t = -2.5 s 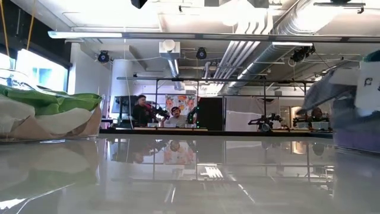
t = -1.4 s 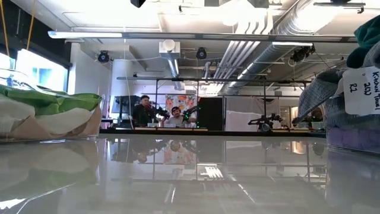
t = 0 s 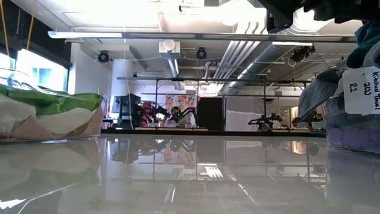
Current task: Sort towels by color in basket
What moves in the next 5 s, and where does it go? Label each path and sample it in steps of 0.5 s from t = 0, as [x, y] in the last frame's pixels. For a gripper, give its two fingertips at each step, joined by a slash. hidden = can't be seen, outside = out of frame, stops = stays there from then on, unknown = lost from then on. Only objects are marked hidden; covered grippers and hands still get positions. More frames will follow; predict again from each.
pale teal towel: hidden hidden hidden [124, 57] [88, 32] [33, 74] [36, 74] stops
robot's left gripper: outside outside outside [126, 36]/[126, 35] [87, 15]/[87, 15] [39, 87]/[40, 87] [52, 72]/[63, 69] [121, 25]/[126, 13] [136, 23]/[137, 19] [121, 17]/[121, 17] [115, 31]/[115, 31]
robot's right gripper: outside outside outside outside outside/[255, 5] outside/[255, 7] outside/[253, 21] outside/[296, 7] outside outside outside

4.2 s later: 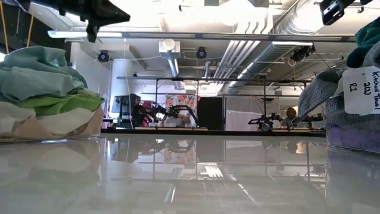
robot's left gripper: [132, 20]/[132, 19] [118, 32]/[118, 32] [108, 33]/[108, 33] [102, 39]/[102, 39] [96, 49]/[96, 49] [97, 52]/[97, 52] stops
robot's right gripper: outside outside [328, 3]/[328, 3] [323, 10]/[323, 10] [318, 38]/[318, 38] [302, 48]/[302, 48] [298, 53]/[298, 53] stops

